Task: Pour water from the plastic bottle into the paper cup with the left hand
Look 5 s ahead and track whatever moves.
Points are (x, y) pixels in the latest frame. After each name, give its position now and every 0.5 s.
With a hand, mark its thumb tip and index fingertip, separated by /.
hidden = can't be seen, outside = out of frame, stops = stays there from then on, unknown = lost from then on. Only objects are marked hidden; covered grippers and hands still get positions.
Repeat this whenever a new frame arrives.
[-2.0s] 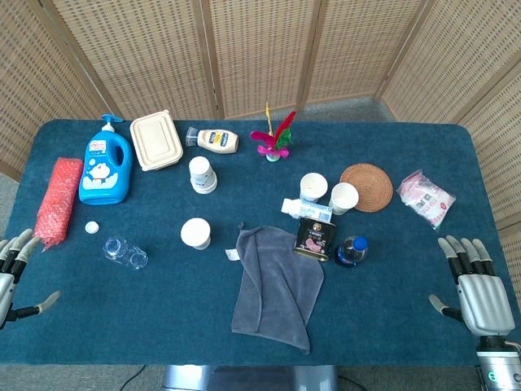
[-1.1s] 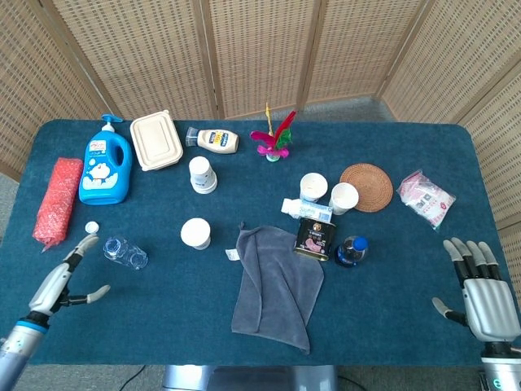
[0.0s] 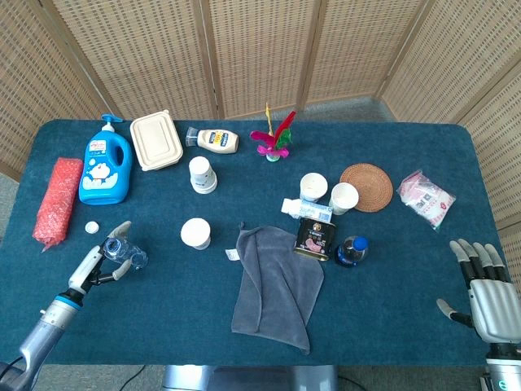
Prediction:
clear plastic bottle: (127, 253) (128, 253) (121, 248) (113, 232) (123, 223) (133, 218) (140, 217) (145, 215) (150, 212) (155, 212) (158, 212)
left robot hand: (130, 261)/(130, 223) (133, 261)/(141, 231) (126, 257)/(138, 237) (119, 244)/(130, 223) (130, 235)/(138, 212) (141, 228)/(150, 205) (146, 227)/(156, 204) (150, 226)/(162, 202) (153, 224)/(166, 201) (155, 223)/(170, 200) (155, 223)/(172, 201)
right robot hand: (438, 301)/(452, 242) (439, 301)/(453, 242) (441, 301)/(457, 242) (441, 303)/(457, 244) (444, 304)/(461, 246) (447, 305)/(467, 248) (449, 305)/(470, 248) (451, 305)/(473, 249) (452, 307)/(476, 251) (454, 308)/(480, 253) (456, 308)/(482, 253)

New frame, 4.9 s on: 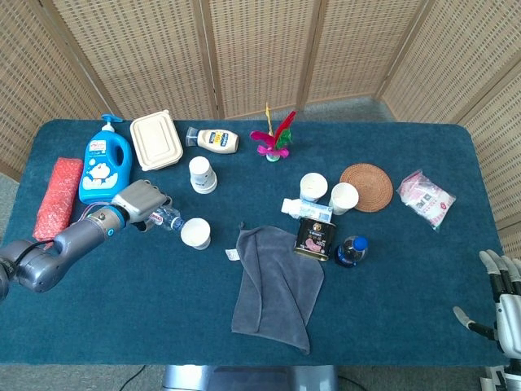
clear plastic bottle: (157, 213) (160, 210) (159, 208) (158, 205) (155, 202) (155, 201) (157, 200) (160, 202) (159, 209) (153, 213) (141, 212)
left robot hand: (155, 223)/(172, 201) (156, 222)/(175, 200) (157, 220)/(177, 200) (156, 219)/(177, 199) (154, 217)/(176, 197) (154, 216)/(176, 197) (155, 215)/(178, 197) (158, 216)/(181, 198) (158, 223)/(178, 202) (154, 225)/(166, 201) (145, 224)/(150, 198)
right robot hand: (455, 308)/(481, 253) (457, 309)/(484, 253) (459, 309)/(487, 254) (460, 310)/(489, 255) (460, 310)/(490, 256) (460, 310)/(490, 256) (461, 310)/(491, 256) (462, 312)/(493, 258) (464, 314)/(494, 260) (460, 312)/(490, 258) (454, 310)/(480, 254)

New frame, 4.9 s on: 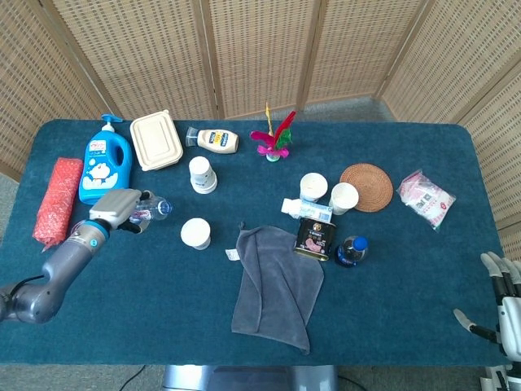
clear plastic bottle: (145, 209) (124, 222) (103, 235) (99, 248) (121, 245) (135, 248) (133, 251) (130, 254) (129, 258) (127, 261) (125, 261)
left robot hand: (148, 222)/(153, 195) (131, 228)/(139, 208) (112, 239)/(122, 222) (104, 252)/(119, 233) (125, 249)/(138, 231) (139, 253)/(152, 234) (138, 257)/(149, 234) (136, 261)/(145, 237) (135, 265)/(143, 240) (134, 270)/(139, 240) (131, 272)/(132, 235)
right robot hand: (455, 310)/(482, 255) (447, 308)/(472, 251) (440, 305)/(462, 248) (439, 307)/(461, 250) (443, 307)/(466, 250) (444, 307)/(467, 250) (442, 307)/(466, 249) stops

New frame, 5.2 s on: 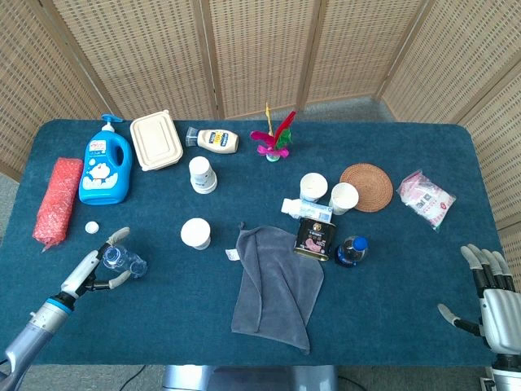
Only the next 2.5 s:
left robot hand: (129, 272)/(129, 232) (119, 276)/(119, 234) (93, 281)/(92, 235) (55, 286)/(53, 236) (38, 298)/(35, 249) (45, 306)/(40, 257)
right robot hand: (440, 305)/(462, 248) (438, 305)/(461, 247) (441, 302)/(463, 245) (446, 296)/(467, 240) (460, 295)/(472, 244) (463, 300)/(475, 248)

